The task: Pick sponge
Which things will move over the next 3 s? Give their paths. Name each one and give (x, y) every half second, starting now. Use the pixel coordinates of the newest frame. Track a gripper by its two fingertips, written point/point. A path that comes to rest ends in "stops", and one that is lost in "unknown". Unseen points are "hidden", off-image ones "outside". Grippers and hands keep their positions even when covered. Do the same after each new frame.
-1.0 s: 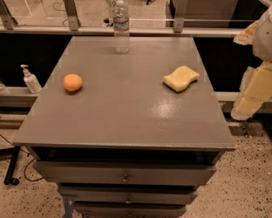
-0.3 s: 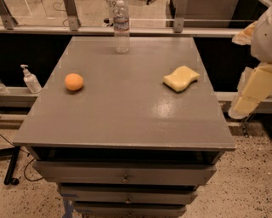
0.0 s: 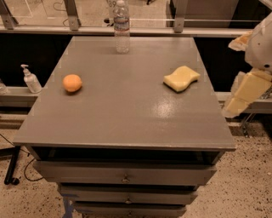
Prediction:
yellow sponge: (181, 79) (181, 79) (181, 79) (181, 79) (181, 78) (175, 73) (165, 65)
robot gripper: (227, 114)/(230, 46) (208, 104)/(220, 50) (192, 95)/(212, 54) (181, 94)/(204, 60) (173, 91)/(194, 66) (169, 81)/(173, 67) (164, 69)/(163, 59)

